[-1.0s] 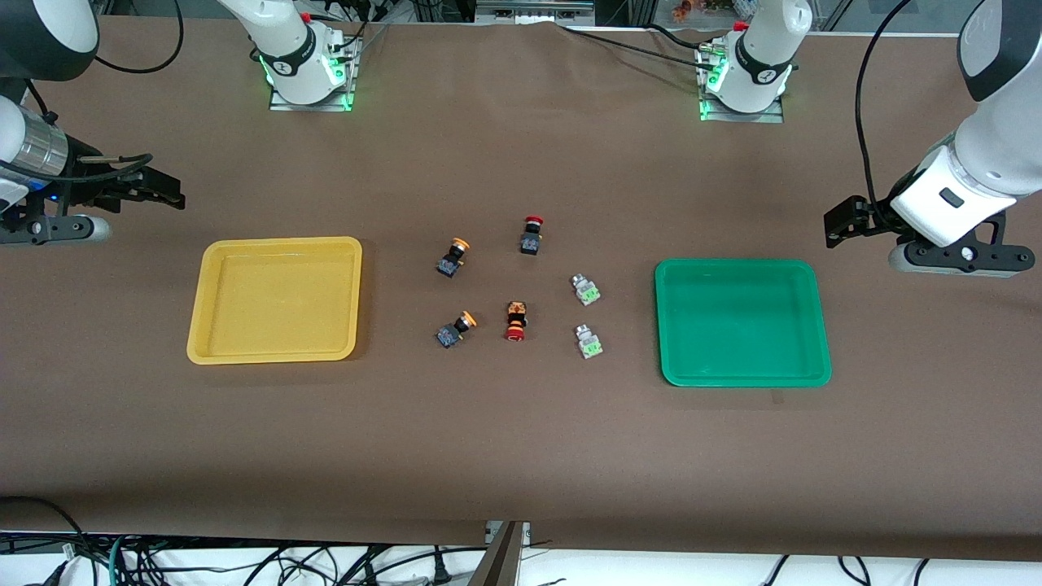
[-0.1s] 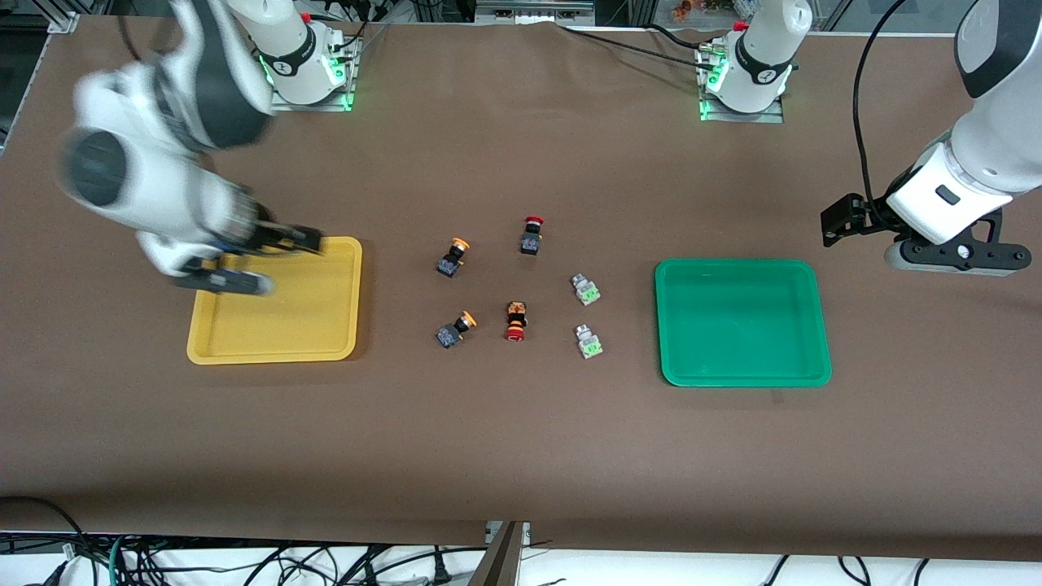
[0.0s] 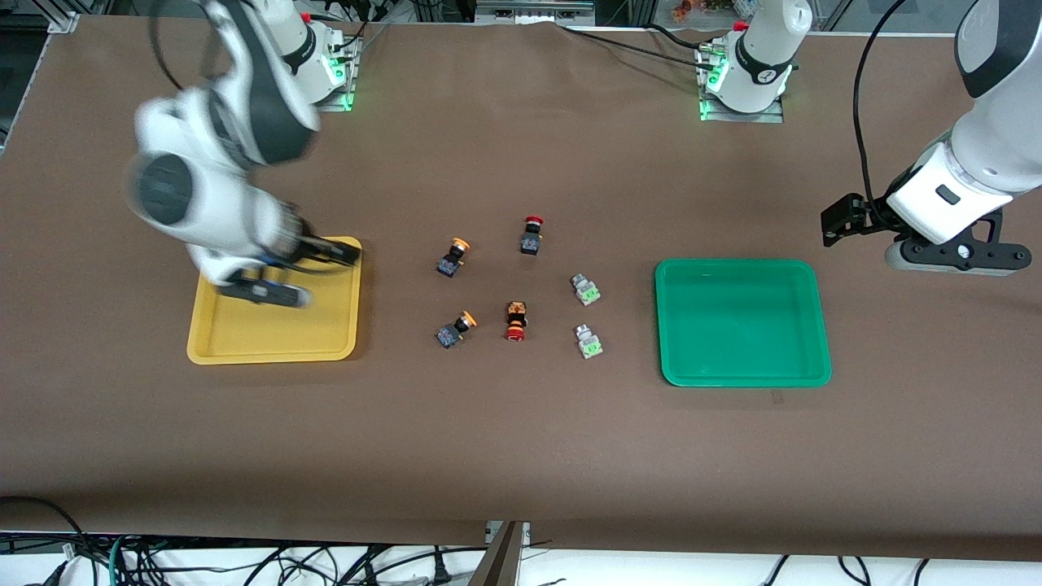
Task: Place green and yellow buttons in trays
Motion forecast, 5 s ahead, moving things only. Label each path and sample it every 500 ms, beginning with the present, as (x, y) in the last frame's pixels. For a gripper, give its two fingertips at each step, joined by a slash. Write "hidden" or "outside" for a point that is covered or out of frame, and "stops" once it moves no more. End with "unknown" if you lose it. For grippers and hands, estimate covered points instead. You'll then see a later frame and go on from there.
yellow-capped black button: (456, 329) (456, 329) (455, 330) (439, 331) (342, 300) (281, 270) (280, 269) hidden (280, 269) (280, 269) hidden
yellow-capped black button: (453, 257) (453, 257) (453, 257) (453, 257) (453, 257) (453, 257) (453, 257) (453, 257) hidden hidden (303, 278)
green-capped white button: (588, 340) (588, 340) (588, 340) (588, 340) (588, 340) hidden hidden hidden (734, 343) stops
robot's left gripper: (827, 241)/(893, 245) (826, 241)/(892, 245) (802, 238)/(867, 246) (673, 293)/(728, 302) (601, 360)/(644, 347) (571, 347)/(603, 336) (599, 354)/(618, 349) (709, 348)/(731, 350) (653, 333)/(699, 340) (571, 306)/(612, 294) (570, 300)/(595, 292)
robot's right gripper: (305, 254)/(354, 263) (417, 311)/(448, 339) (440, 317)/(468, 346) (427, 340)/(439, 353) (318, 308)/(337, 317) (274, 280)/(293, 283) (272, 274)/(311, 281) (381, 250)/(420, 271) (436, 247)/(469, 269) (437, 261)/(453, 272) (313, 279)/(332, 286)

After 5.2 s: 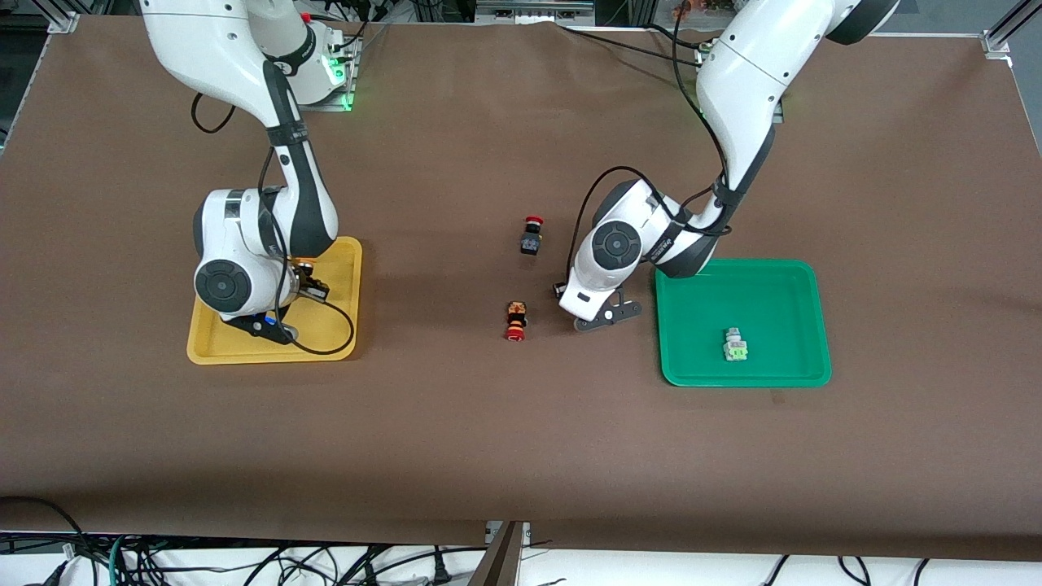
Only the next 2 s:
robot's left gripper: (572, 295)/(589, 290) (638, 304)/(658, 302) (752, 325)/(772, 333) (750, 323)/(793, 341) (815, 271)/(880, 287)
robot's right gripper: (298, 277)/(317, 285) (294, 274)/(326, 283) (210, 268)/(262, 281) (122, 238)/(177, 252) (60, 225)/(118, 236)

